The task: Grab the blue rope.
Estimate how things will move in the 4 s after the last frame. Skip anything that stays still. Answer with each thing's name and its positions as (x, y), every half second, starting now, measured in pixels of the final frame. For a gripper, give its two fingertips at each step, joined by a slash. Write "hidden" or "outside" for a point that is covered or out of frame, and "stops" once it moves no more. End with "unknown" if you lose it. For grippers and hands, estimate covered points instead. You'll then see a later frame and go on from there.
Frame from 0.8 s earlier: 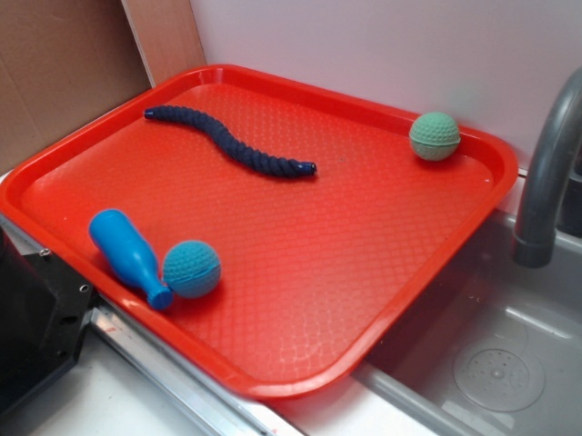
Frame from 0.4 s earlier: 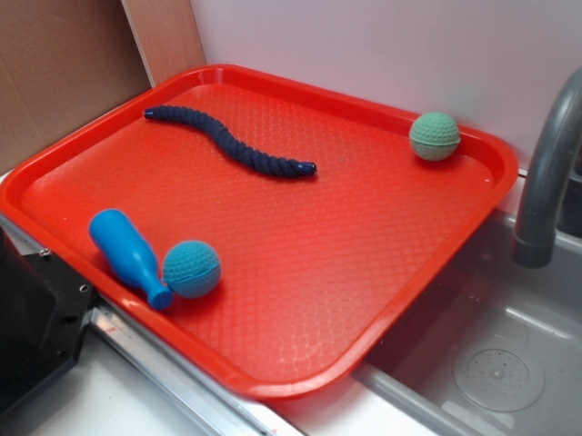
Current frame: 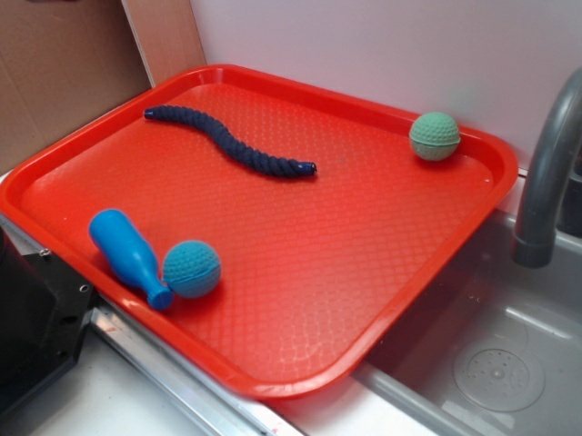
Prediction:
dark blue rope: (227, 144) (227, 144) (227, 144) (227, 144) (228, 144) (228, 145) (224, 121) (214, 59) (208, 22)
robot's right gripper: outside (94, 29)/(186, 21) (171, 70)/(235, 43) (201, 127)/(253, 97) (217, 161)/(268, 135) (238, 158)/(267, 142) (223, 142)/(247, 134) (198, 56)/(231, 55) outside

